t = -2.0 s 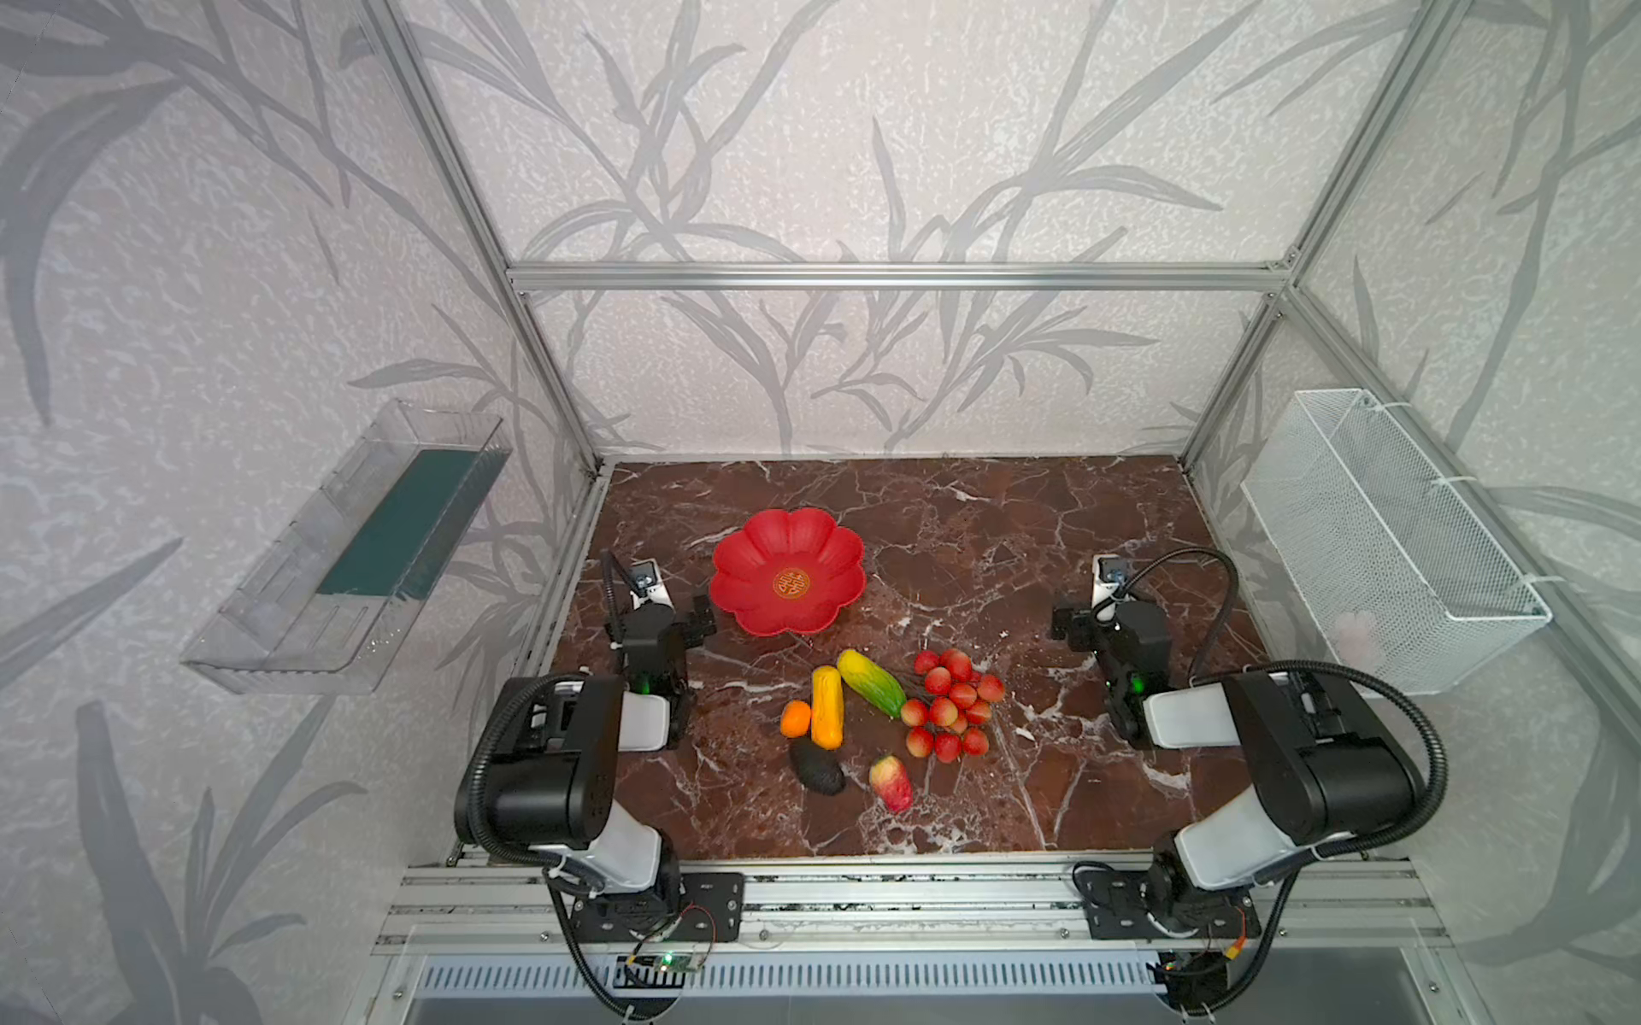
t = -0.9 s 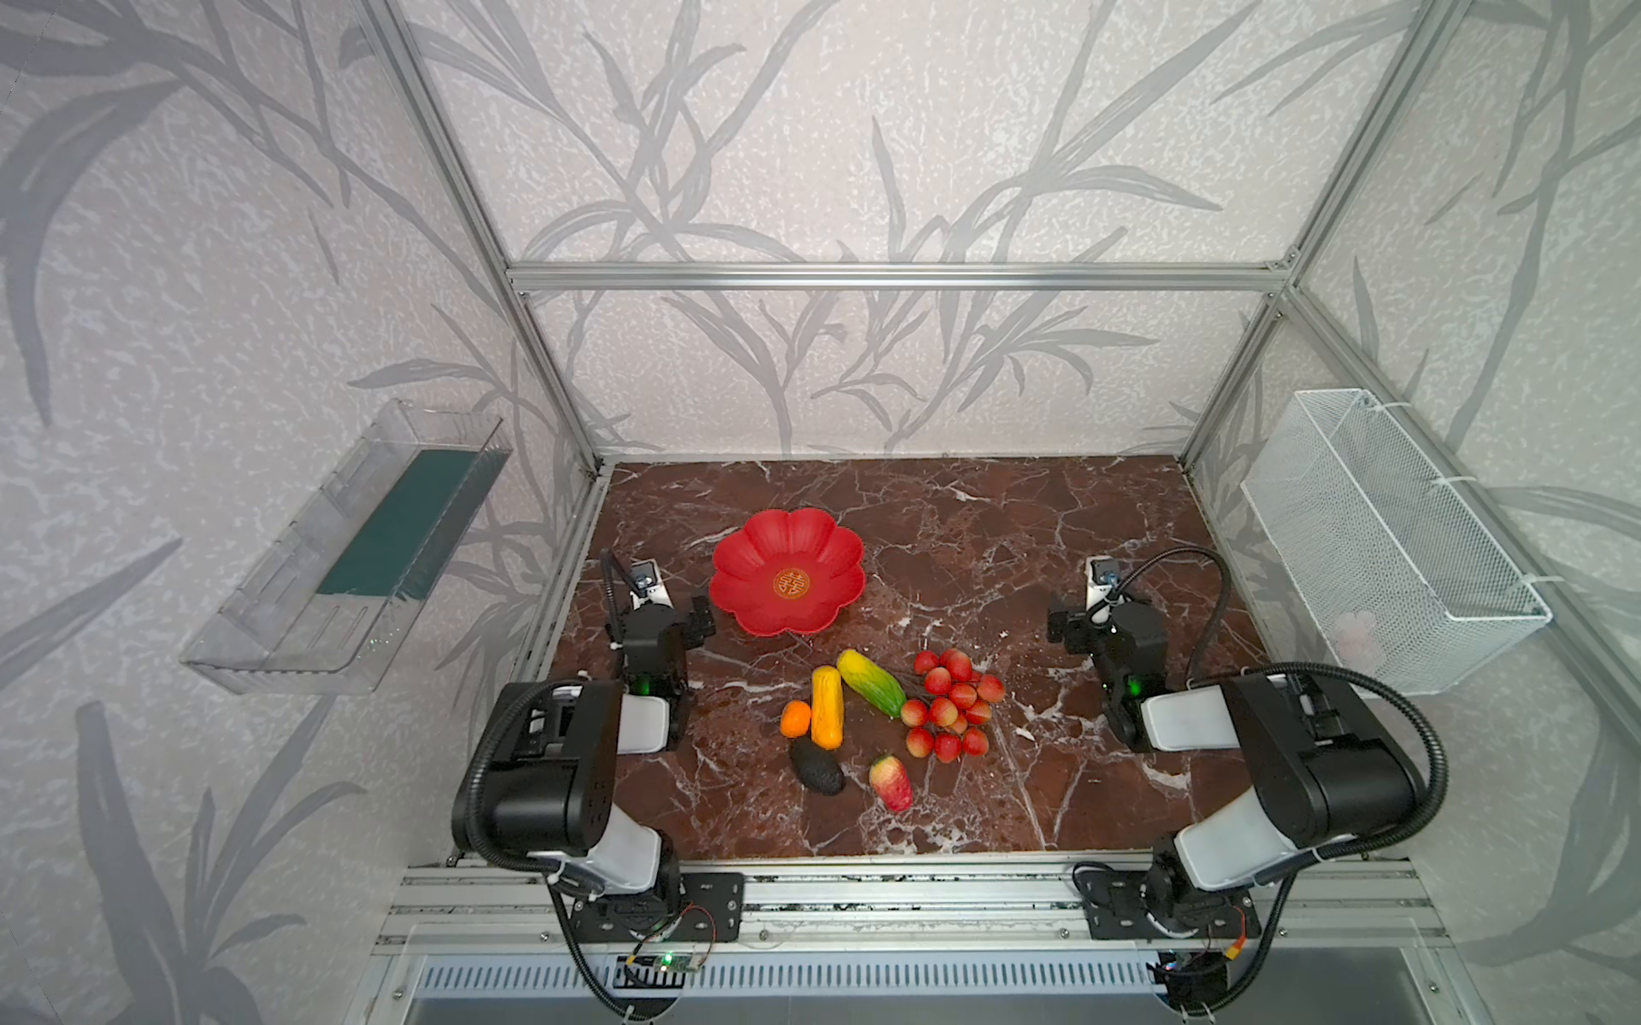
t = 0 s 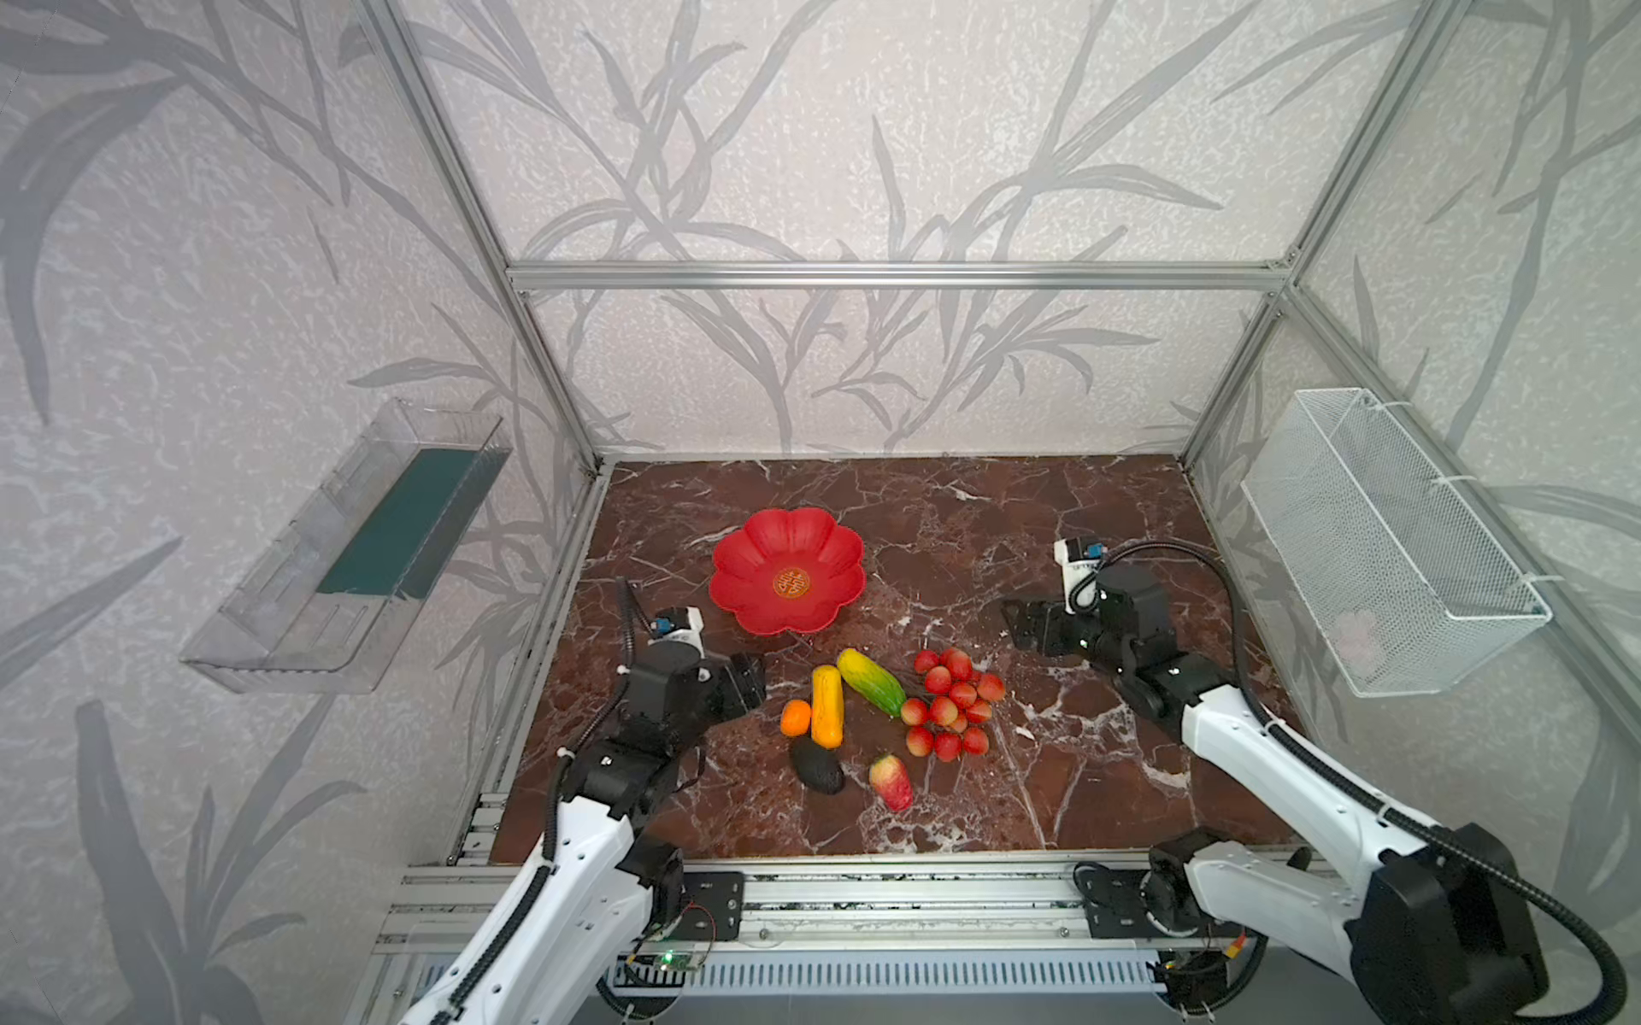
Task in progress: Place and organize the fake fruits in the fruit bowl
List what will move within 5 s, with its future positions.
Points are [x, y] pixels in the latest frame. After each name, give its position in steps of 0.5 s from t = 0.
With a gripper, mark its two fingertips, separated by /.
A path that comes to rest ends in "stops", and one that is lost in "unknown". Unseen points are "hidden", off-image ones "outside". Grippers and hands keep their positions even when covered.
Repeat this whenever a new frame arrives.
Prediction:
small orange: [795, 720] [795, 720] hidden hidden hidden [790, 584] stops
red-yellow peach: [890, 782] [890, 782] [890, 782] [890, 782] [890, 782] [890, 782] [890, 782] hidden hidden [833, 635] hidden
left gripper: [736, 656]/[764, 659] [785, 687]/[797, 728] [790, 697]/[797, 738] [792, 702]/[800, 736] [779, 631]/[798, 653] [775, 587]/[806, 587] [776, 586]/[812, 579] [765, 539]/[791, 547] [724, 574]/[747, 570] [694, 675]/[715, 664] [702, 682]/[725, 678]
right gripper: [1008, 630]/[1005, 602] [997, 661]/[990, 628] [1000, 671]/[995, 638] [1000, 671]/[995, 638] [993, 689]/[986, 654] [970, 758]/[971, 718] [927, 806]/[921, 767] [892, 804]/[904, 775] [861, 757]/[886, 737] [822, 633]/[843, 611] [815, 593]/[829, 566]

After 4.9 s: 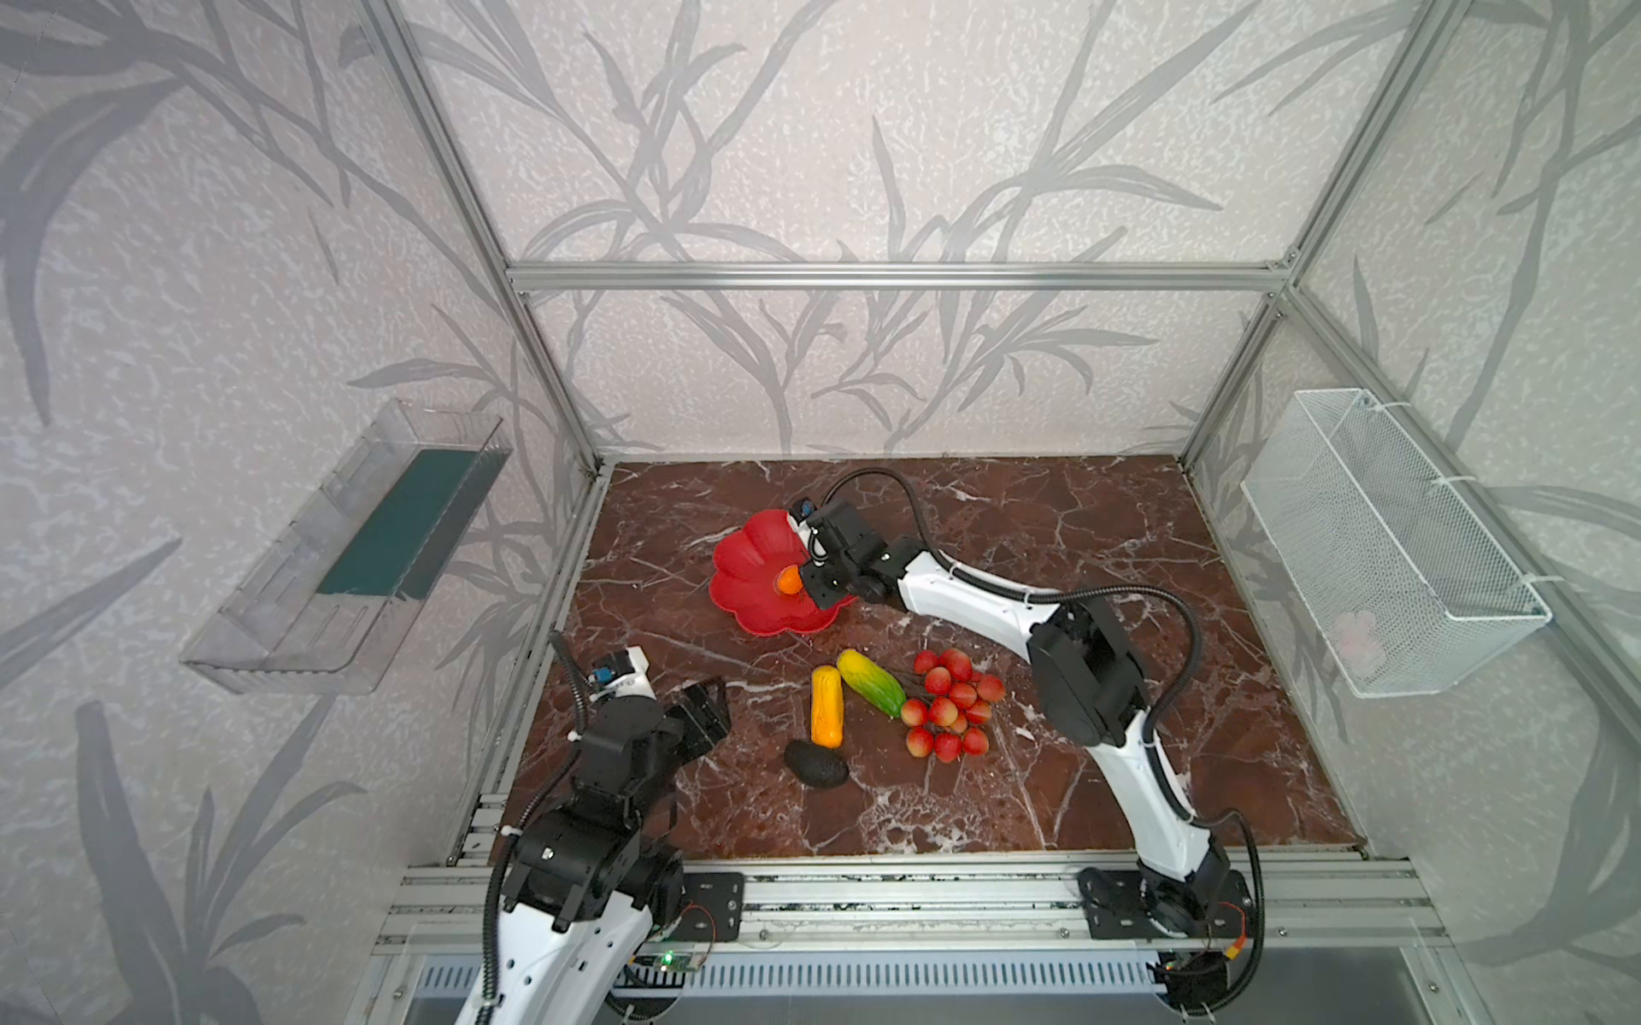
dark avocado: [815, 764] [815, 764] [815, 764] [815, 764] [815, 764] hidden hidden hidden [764, 582] stops
left gripper: [697, 684]/[721, 679] [713, 676]/[737, 676] [755, 689]/[771, 708] [818, 735]/[820, 782] [836, 747]/[826, 791] [838, 750]/[826, 788] [814, 723]/[809, 756] [770, 626]/[784, 649] [749, 588]/[782, 580] [751, 595]/[784, 591] [721, 594]/[747, 590]
right gripper: [810, 592]/[828, 566] [828, 595]/[831, 566] [879, 630]/[871, 597] [954, 684]/[941, 651] [955, 685]/[943, 651] [960, 686]/[947, 653] [964, 687]/[952, 654] [964, 687]/[953, 656] [952, 694]/[940, 661] [919, 690]/[913, 653] [884, 694]/[897, 665]

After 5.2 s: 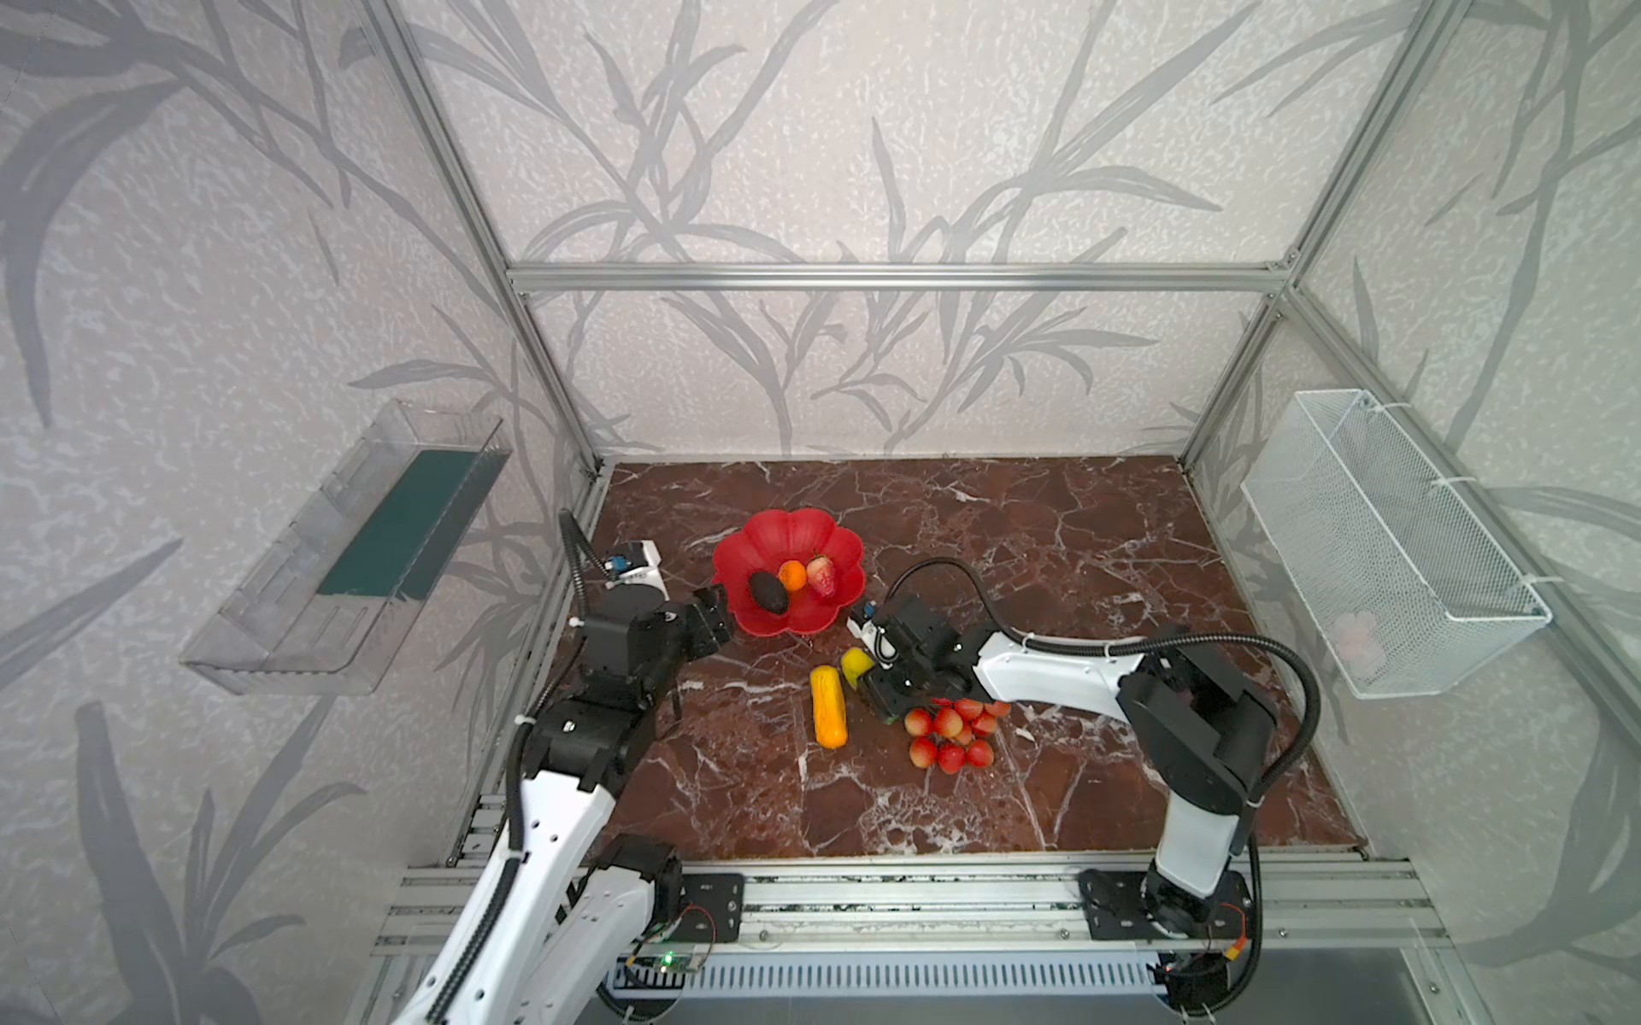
green-yellow mango: [872, 682] [862, 664] [834, 619] [787, 602] stops
long yellow fruit: [828, 707] [828, 707] [828, 707] [828, 707] [828, 707] [828, 707] [828, 707] hidden hidden [790, 530] [796, 529]
left gripper: [703, 592]/[723, 587] [674, 674]/[700, 656] [676, 680]/[702, 665] [680, 684]/[705, 666] [687, 680]/[714, 663] [737, 686]/[765, 684] [810, 702]/[844, 723] [822, 678]/[855, 695] [813, 624]/[846, 638] [774, 525]/[808, 536] [780, 523]/[812, 533]
right gripper: [867, 697]/[892, 674] [856, 679]/[882, 659] [831, 638]/[856, 618] [792, 620]/[810, 594] [793, 628]/[808, 599] [853, 649]/[856, 618] [946, 676]/[933, 643] [961, 675]/[945, 642] [970, 675]/[952, 642] [972, 676]/[954, 646] [959, 680]/[941, 650]

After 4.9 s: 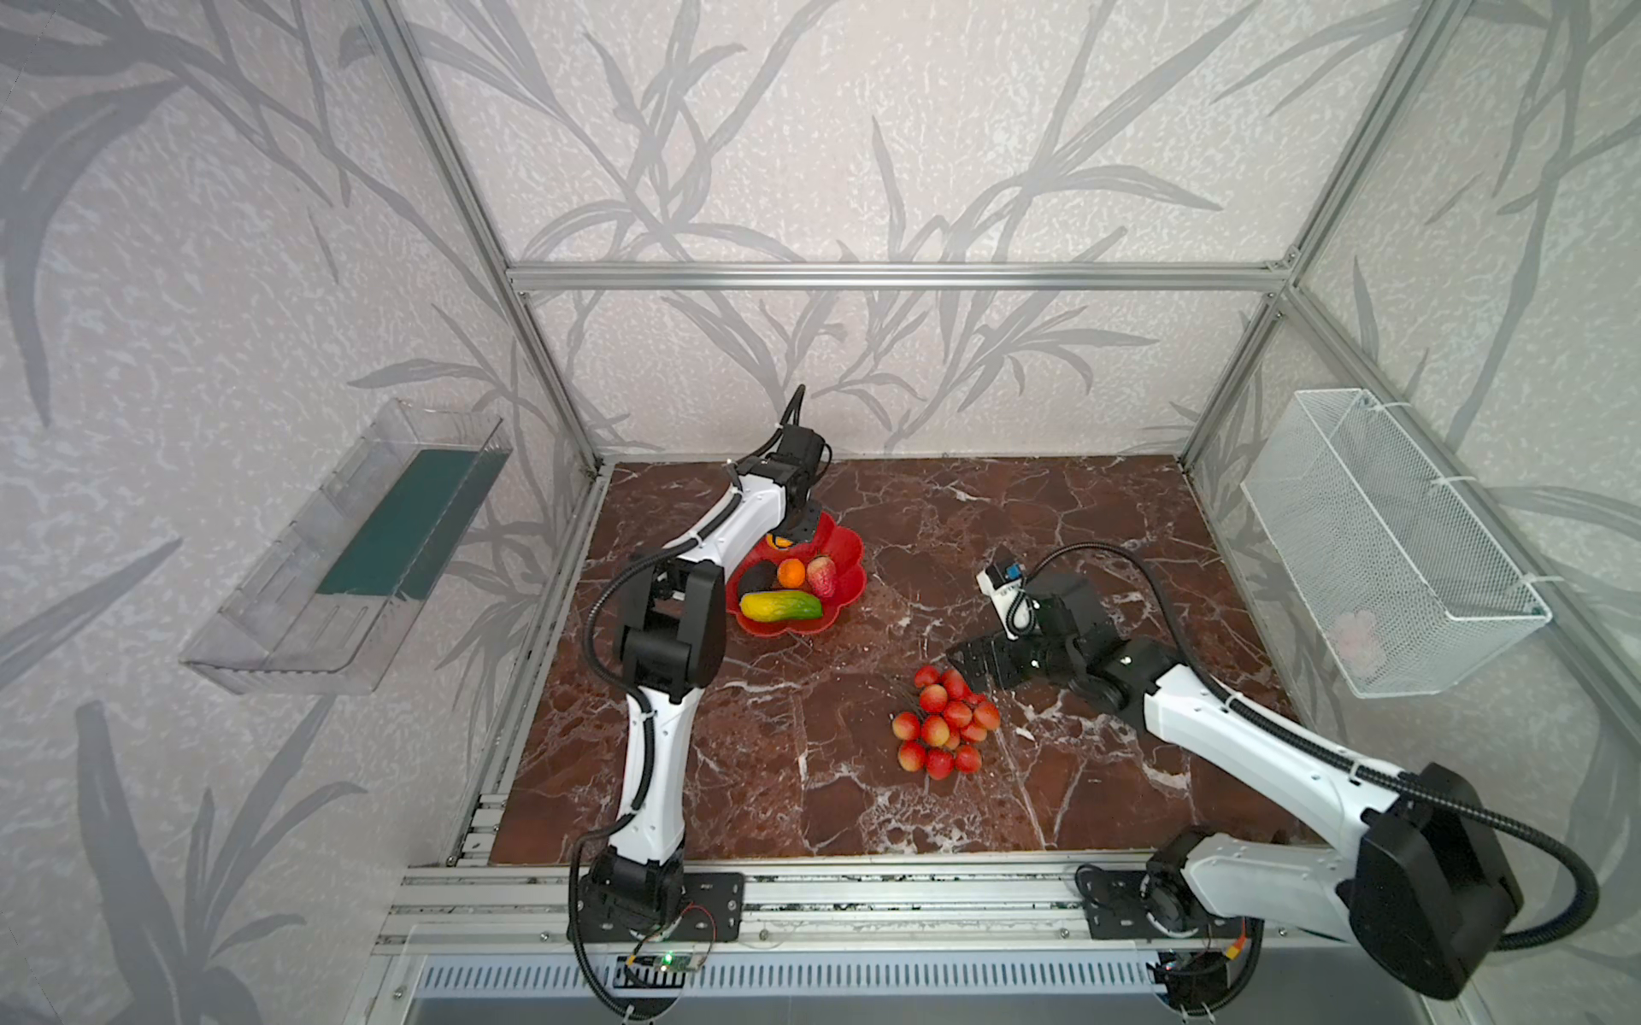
bunch of red lychees: [944, 723] [944, 723] [941, 727] [938, 733] [944, 735] [944, 735] [943, 735] [938, 735] [938, 733] [938, 733] [941, 761]
left gripper: [782, 525]/[813, 538] [773, 512]/[809, 515] [743, 561]/[774, 557] [708, 625]/[731, 615] [697, 641]/[723, 625] [697, 648]/[723, 633] stops
right gripper: [964, 682]/[946, 651] [938, 675]/[920, 647] [914, 691]/[917, 667] [890, 712]/[918, 694] [890, 712]/[915, 697] [885, 723]/[910, 707] [885, 720]/[910, 707] [883, 712]/[906, 701] [885, 698]/[909, 690] [928, 728]/[954, 717] [913, 735]/[938, 728]

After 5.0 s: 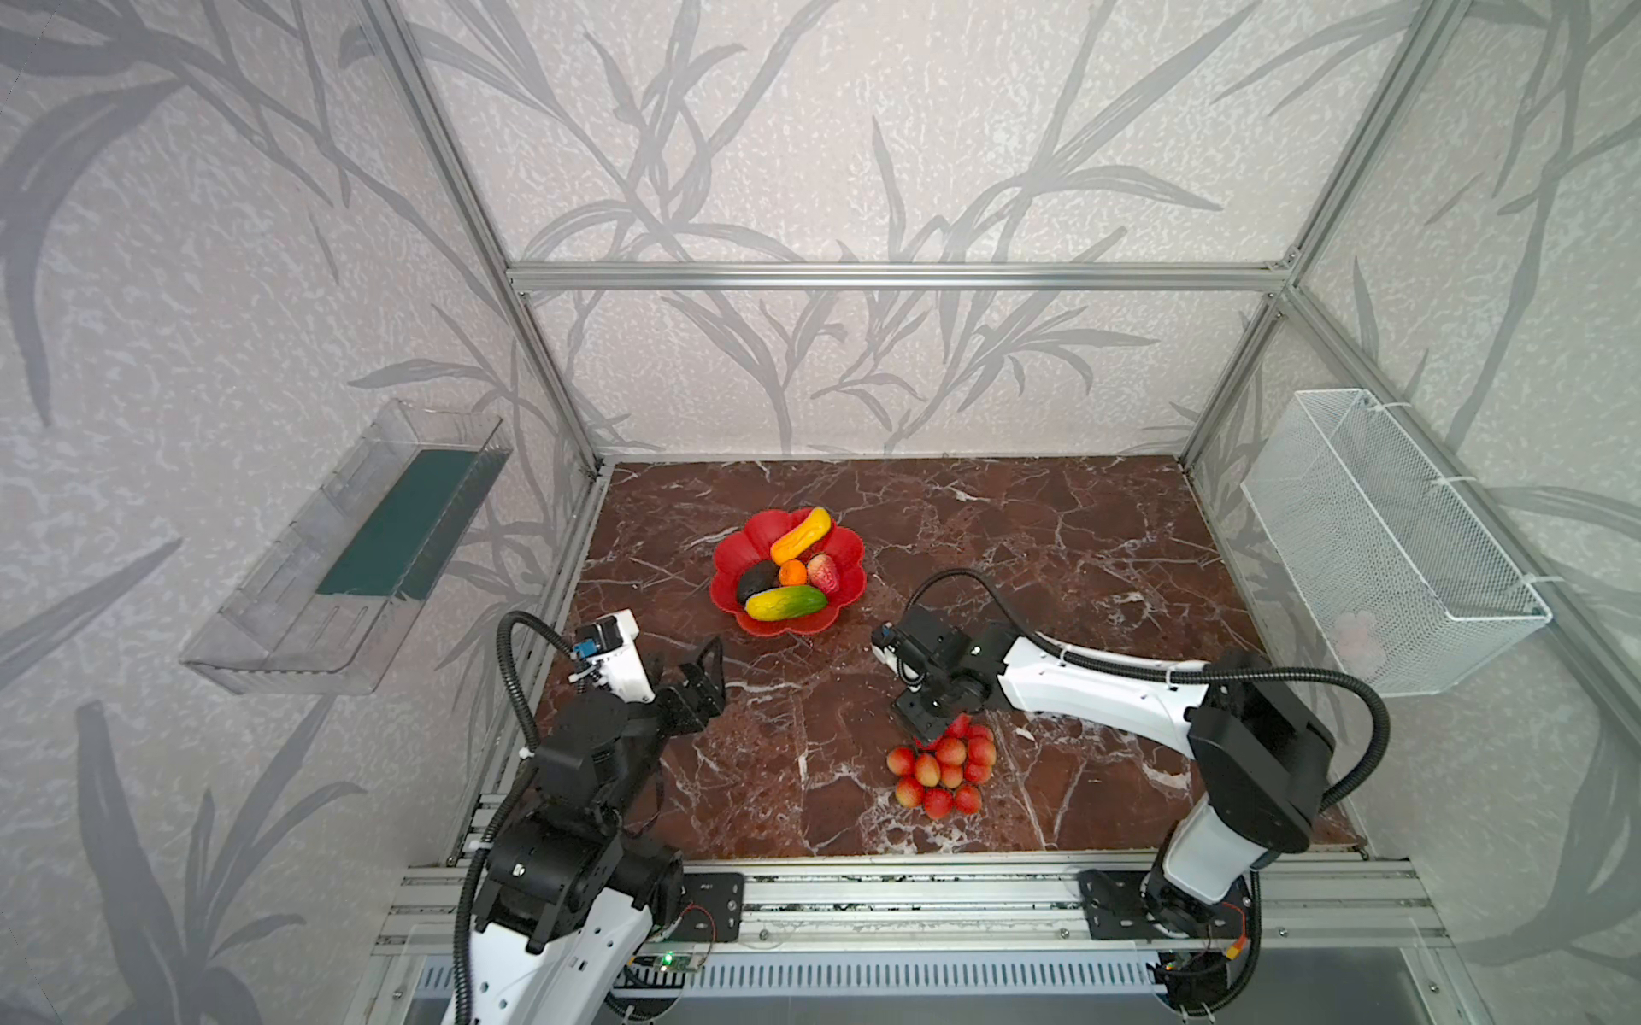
bunch of red lychees: [941, 761] [941, 759] [941, 758] [939, 758] [932, 751] [870, 645] [800, 592] [789, 569] [814, 573] stops
left gripper: [692, 656]/[718, 638] [692, 656]/[718, 638] [692, 656]/[718, 638] [692, 656]/[718, 638] [690, 656]/[715, 638] [687, 659]/[713, 638] [682, 659]/[708, 638] [675, 656]/[699, 631] [677, 634]/[695, 608] [689, 651]/[711, 643] [674, 633]/[695, 620]
right gripper: [913, 735]/[938, 728] [939, 752]/[961, 740] [972, 780]/[972, 753] [975, 789]/[971, 758] [962, 781]/[962, 752] [895, 691]/[890, 658] [828, 602]/[823, 571] [799, 570]/[812, 553] [815, 584]/[824, 555] [1011, 598]/[1006, 562] [1044, 643]/[1049, 618]

